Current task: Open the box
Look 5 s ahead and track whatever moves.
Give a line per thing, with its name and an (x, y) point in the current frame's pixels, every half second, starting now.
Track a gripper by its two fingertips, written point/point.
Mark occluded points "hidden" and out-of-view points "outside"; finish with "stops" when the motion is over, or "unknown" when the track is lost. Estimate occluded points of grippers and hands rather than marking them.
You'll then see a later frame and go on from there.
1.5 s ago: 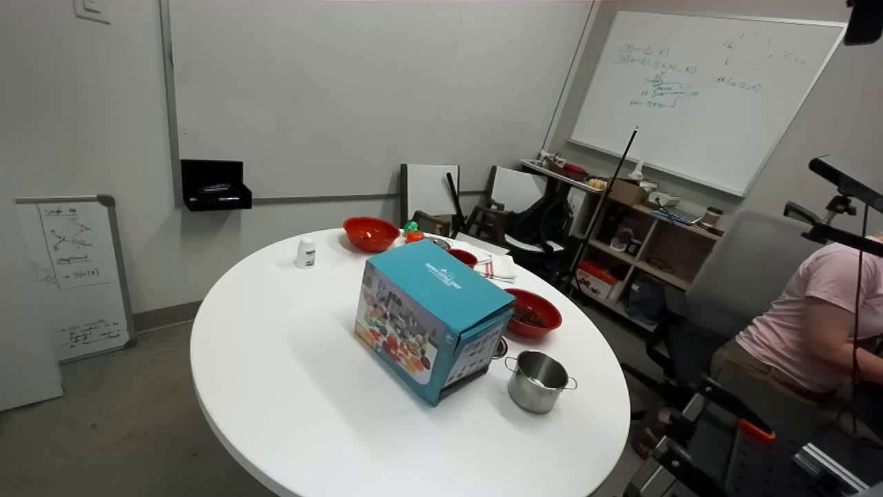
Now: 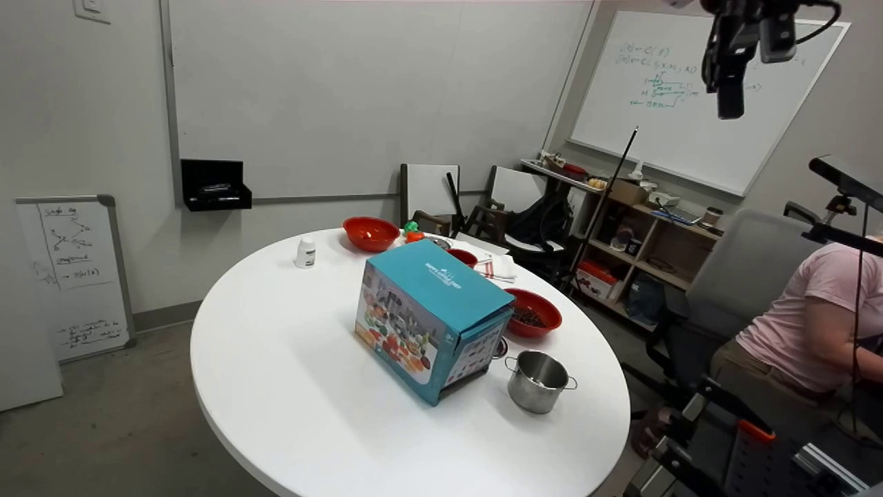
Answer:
gripper: (733, 117)/(775, 66) (680, 153)/(690, 107) (673, 161)/(682, 119) (610, 191)/(600, 167) (588, 203)/(570, 185) (563, 204)/(539, 181) (544, 206)/(527, 180) (524, 231)/(509, 208) (510, 253)/(493, 232) (498, 267)/(482, 246) (486, 287)/(469, 267)

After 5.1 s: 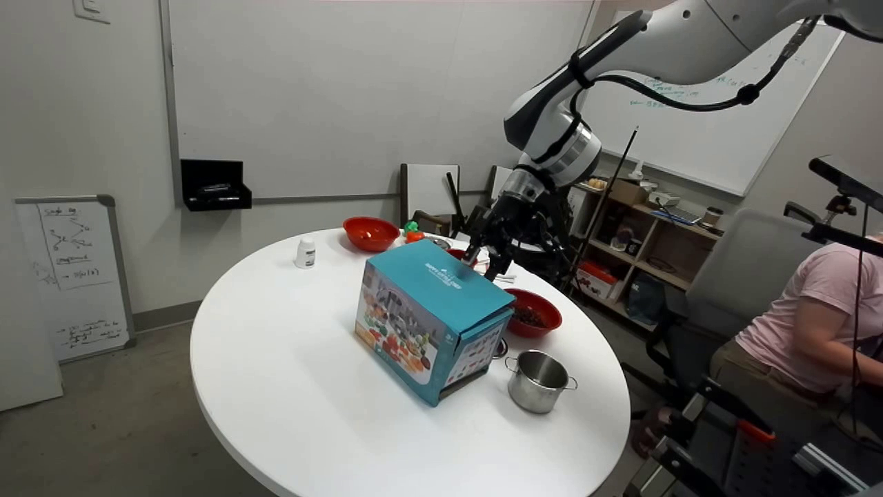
gripper: (484, 289)/(467, 269) (477, 286)/(460, 266) (478, 247)/(464, 224) (483, 235)/(469, 211) (488, 262)/(472, 239) (485, 285)/(468, 263) (480, 291)/(463, 268) (477, 281)/(461, 257) (475, 265)/(461, 238) (465, 257)/(452, 228) (452, 244)/(440, 213)

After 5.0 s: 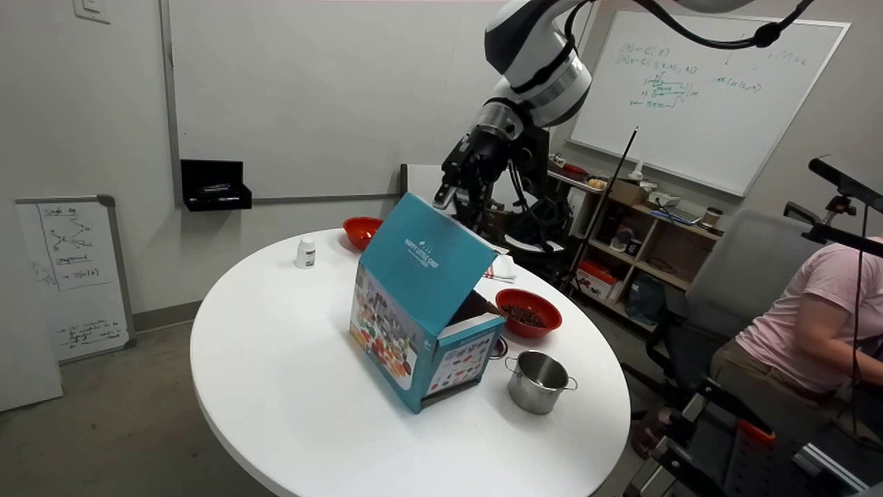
teal cardboard box: (424, 308) (417, 310) (411, 313) (409, 318) (409, 325) (404, 328) (398, 330) (387, 333) stops
gripper: (452, 244)/(440, 213) (429, 229)/(411, 192) (400, 249)/(363, 214) (379, 265)/(326, 244) (358, 279)/(297, 269) (352, 287)/(287, 281) (347, 326)/(280, 333) (348, 325)/(287, 336) (349, 305)/(294, 317) (351, 314)/(296, 327) (346, 314)/(289, 326)

